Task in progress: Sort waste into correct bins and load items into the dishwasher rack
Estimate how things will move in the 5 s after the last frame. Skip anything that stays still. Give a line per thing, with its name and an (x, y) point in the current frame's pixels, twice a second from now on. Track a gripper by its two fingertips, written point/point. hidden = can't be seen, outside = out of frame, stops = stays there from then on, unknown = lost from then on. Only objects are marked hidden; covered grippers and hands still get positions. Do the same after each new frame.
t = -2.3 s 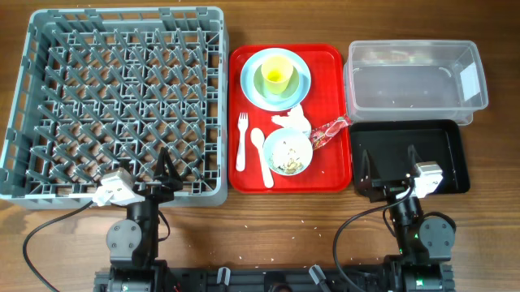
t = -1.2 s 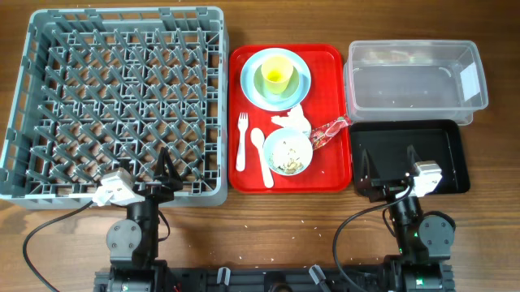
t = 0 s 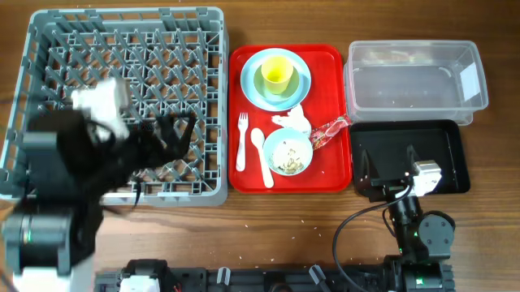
light blue bowl: (288, 152) (288, 152) (288, 152) (288, 152) (288, 152) (288, 152) (288, 152) (295, 151) (301, 151) (304, 151) (308, 150)
red snack wrapper: (328, 132) (328, 132) (328, 132) (328, 132) (328, 132) (328, 132) (328, 132) (332, 132) (336, 132) (338, 132) (341, 131)
rice and food scraps: (288, 156) (288, 156) (288, 156) (288, 156) (288, 156) (288, 156) (288, 156) (294, 155) (301, 155) (303, 155) (307, 154)
robot's left gripper: (147, 130)/(188, 122) (220, 161)/(229, 160) (231, 171)/(242, 169) (228, 175)/(252, 171) (228, 174)/(254, 170) (228, 172)/(255, 167) (247, 157)/(249, 157) (266, 155)/(271, 154) (262, 165)/(264, 165) (255, 151)/(258, 151) (265, 149)/(275, 148)

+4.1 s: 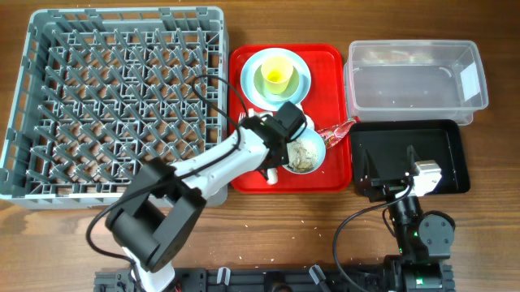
white plastic spoon: (266, 153) (269, 152) (271, 151) (262, 142) (236, 132) (204, 128) stops
white plastic fork: (242, 141) (242, 141) (242, 141) (242, 141) (242, 141) (242, 141) (242, 141) (242, 141) (253, 139) hidden (214, 136)
robot's left gripper: (264, 161)/(264, 161) (258, 151)/(265, 150) (264, 143)/(276, 141) (262, 141)/(262, 141) (200, 104)/(201, 104) (204, 121)/(205, 121) (212, 112)/(214, 112) (245, 128)/(258, 129) (252, 126)/(257, 127) (256, 106)/(256, 106) (199, 104)/(199, 104)

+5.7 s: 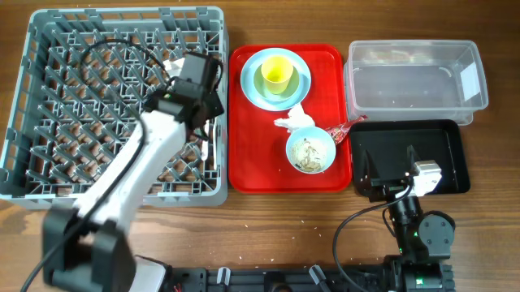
light blue bowl: (310, 150) (310, 150) (310, 150) (310, 150) (310, 150) (310, 150) (307, 151) (303, 153) (302, 155) (303, 157) (310, 160)
rice and food scraps: (309, 154) (309, 154) (309, 154) (309, 154) (309, 154) (309, 154) hidden hidden (301, 160) (301, 162) (309, 165)
robot's left gripper: (195, 106)/(204, 103) (153, 136)/(197, 119) stops
robot's right gripper: (366, 151)/(407, 147) (365, 151)/(407, 147) (366, 151)/(407, 147) (364, 144)/(402, 146) (346, 174)/(361, 176) (336, 165)/(354, 169) (269, 167)/(285, 163) (281, 145)/(301, 137) (277, 154)/(290, 150) (268, 164)/(281, 160) (283, 170)/(283, 170)

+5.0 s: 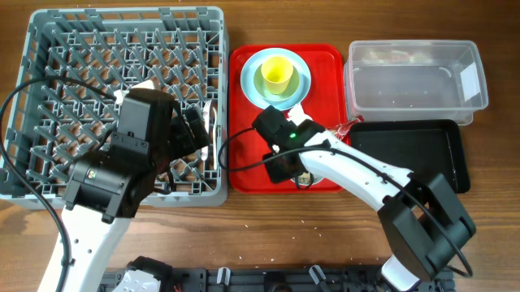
light blue bowl: (305, 161) (380, 142) (388, 151) (391, 145) (405, 140) (415, 146) (398, 154) (323, 159) (257, 164) stops
crumpled white napkin: (297, 121) (297, 121) (297, 121) (297, 121) (297, 121) (297, 121) (297, 121) hidden hidden (304, 118) (358, 100)
rice and food scraps: (304, 166) (382, 149) (394, 159) (399, 162) (413, 168) stops
robot's right gripper: (282, 170)/(283, 170) (355, 139)/(355, 139) (382, 144)/(382, 144) (401, 136)/(401, 136) (414, 131)/(414, 132) (427, 138)/(427, 138) (422, 143)/(422, 143) (326, 122)/(326, 122) (279, 156)/(282, 156) (287, 118)/(310, 112) (309, 99)/(309, 99)

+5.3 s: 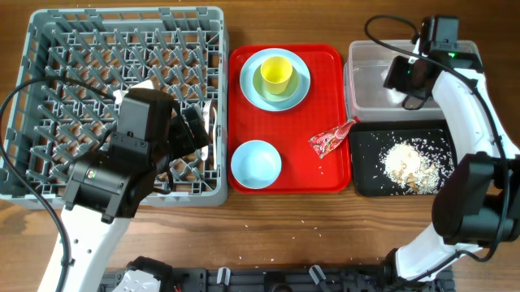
crumpled white napkin: (394, 88) (383, 93) (379, 92) stops
red snack wrapper: (331, 139) hidden hidden (327, 148) (327, 150) (397, 82) (418, 62) (416, 87) (415, 94) stops
robot's left gripper: (153, 137)/(197, 120) (153, 136)/(197, 119) (153, 137)/(197, 120) (153, 137)/(197, 120) (153, 137)/(197, 120) (153, 137)/(197, 120) (153, 137)/(197, 120) (153, 137)/(197, 120) (153, 137)/(197, 120) (153, 137)/(197, 120) (232, 159)/(273, 154)
robot's right gripper: (389, 79)/(409, 86) (310, 133)/(320, 138) (317, 137)/(328, 149) (311, 105)/(331, 123) (308, 149)/(318, 147) (368, 102)/(368, 102) (405, 83)/(405, 83) (389, 65)/(426, 79) (423, 194)/(475, 207) (424, 196)/(462, 218) (424, 196)/(461, 218)

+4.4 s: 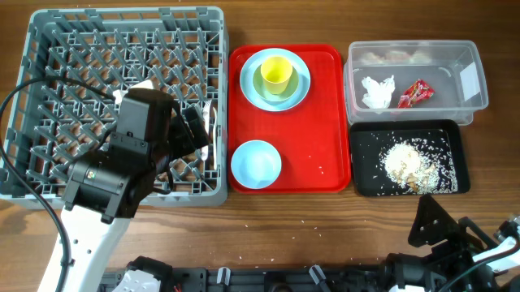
light blue bowl: (257, 164) hidden hidden hidden hidden hidden hidden hidden (176, 48) (174, 57) (171, 64)
robot's left gripper: (153, 137)/(197, 120) (204, 139)/(245, 129) (239, 163)/(282, 164) (254, 171)/(269, 171) (265, 173)/(278, 173) (268, 169)/(280, 170) (290, 139)/(290, 139) (188, 16)/(188, 16) (161, 49)/(150, 26) (151, 56)/(145, 28) (207, 60)/(242, 53)

